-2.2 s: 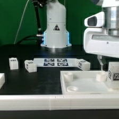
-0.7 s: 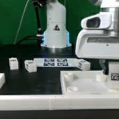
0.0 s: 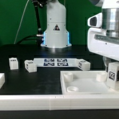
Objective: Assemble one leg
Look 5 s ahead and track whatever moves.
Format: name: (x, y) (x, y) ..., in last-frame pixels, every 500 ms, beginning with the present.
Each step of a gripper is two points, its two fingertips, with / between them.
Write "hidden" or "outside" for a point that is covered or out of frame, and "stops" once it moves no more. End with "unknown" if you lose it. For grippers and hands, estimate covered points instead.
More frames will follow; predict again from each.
gripper: (111, 73)/outside (115, 73)/outside (115, 72)/outside (106, 72)/outside (102, 74)/outside (107, 75)/outside (109, 74)/outside (110, 74)/(118, 77) (113, 74)/(115, 78) (112, 73)/(115, 79) (105, 73)/outside

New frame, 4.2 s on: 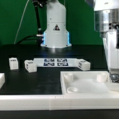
gripper: (113, 74)/(114, 78) (108, 73)/(118, 80) (105, 73)/outside (101, 75)/outside (107, 75)/outside (109, 75)/outside (109, 75)/outside (112, 74)/(116, 78) (114, 74)/(115, 78) (110, 72)/outside (105, 72)/outside

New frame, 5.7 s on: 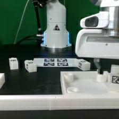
gripper: (102, 74)/outside (109, 74)/outside (110, 74)/outside (112, 74)/(116, 77) (115, 73)/(114, 77) (115, 72)/(114, 78) (107, 72)/outside (104, 72)/outside (101, 74)/outside (106, 74)/outside (109, 74)/outside

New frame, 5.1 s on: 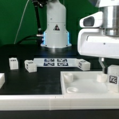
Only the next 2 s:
gripper: (109, 74)/outside (111, 73)/(118, 76) (114, 73)/(115, 76) (113, 73)/(112, 76) (114, 71)/(112, 79)

